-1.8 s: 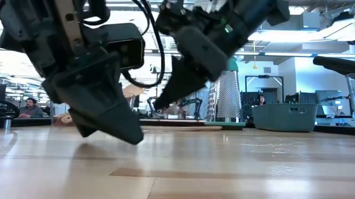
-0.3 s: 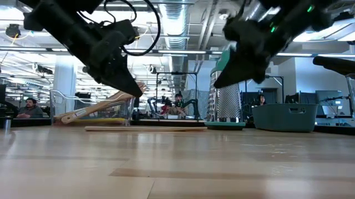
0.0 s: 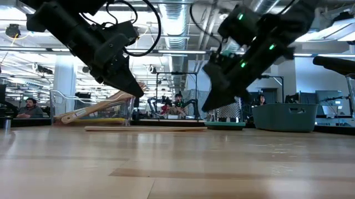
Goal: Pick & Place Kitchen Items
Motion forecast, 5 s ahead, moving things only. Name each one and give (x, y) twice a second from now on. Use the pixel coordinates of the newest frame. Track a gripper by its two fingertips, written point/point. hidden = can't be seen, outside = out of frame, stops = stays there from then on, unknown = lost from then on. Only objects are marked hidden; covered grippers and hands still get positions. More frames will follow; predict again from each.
wooden fork spatula: (146, 129) (146, 129) (139, 124) stops
robot's left gripper: (143, 94)/(143, 94) (143, 94)/(143, 94) (143, 95)/(143, 95) (109, 110)/(109, 110) (106, 98)/(106, 98) (110, 103)/(110, 103) (107, 108)/(109, 107) (104, 135)/(107, 137) (110, 130)/(112, 131) (116, 129)/(117, 129) (116, 129)/(117, 129)
robot's right gripper: (203, 110)/(203, 110) (199, 123)/(199, 123) (195, 131)/(195, 131) (197, 134)/(197, 134) stops

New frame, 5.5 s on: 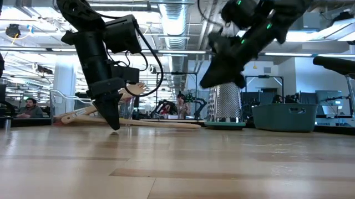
wooden fork spatula: (138, 123) (124, 99) (109, 74) (100, 78) (100, 83) (97, 102) (97, 108) (97, 107) (97, 106) (100, 106) (100, 106)
robot's left gripper: (117, 127)/(118, 128) (129, 78)/(130, 78) (98, 71)/(100, 72) (90, 88)/(92, 89) (88, 94)/(90, 95) (88, 93)/(92, 96) (88, 96)/(89, 97) (83, 109)/(83, 109) (85, 104)/(85, 104) (93, 95)/(93, 95) (110, 81)/(110, 81)
robot's right gripper: (199, 89)/(200, 90) (219, 71)/(219, 73) (206, 84)/(206, 84) (200, 73)/(200, 73) (197, 69)/(197, 69) stops

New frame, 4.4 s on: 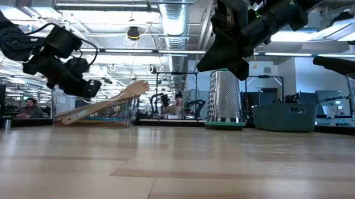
robot's left gripper: (90, 98)/(90, 98) (107, 83)/(107, 83) (125, 50)/(125, 50) (127, 25)/(127, 25) (108, 10)/(108, 10) (86, 4)/(86, 4) (87, 10)/(87, 10) (88, 13)/(88, 13) (96, 47)/(96, 47) (97, 57)/(97, 57) (98, 67)/(98, 67)
robot's right gripper: (197, 69)/(198, 69) (197, 69)/(197, 69) (188, 44)/(188, 45) (220, 6)/(219, 6) outside outside outside outside (286, 37)/(286, 38) (284, 44)/(284, 44) (284, 44)/(284, 44)

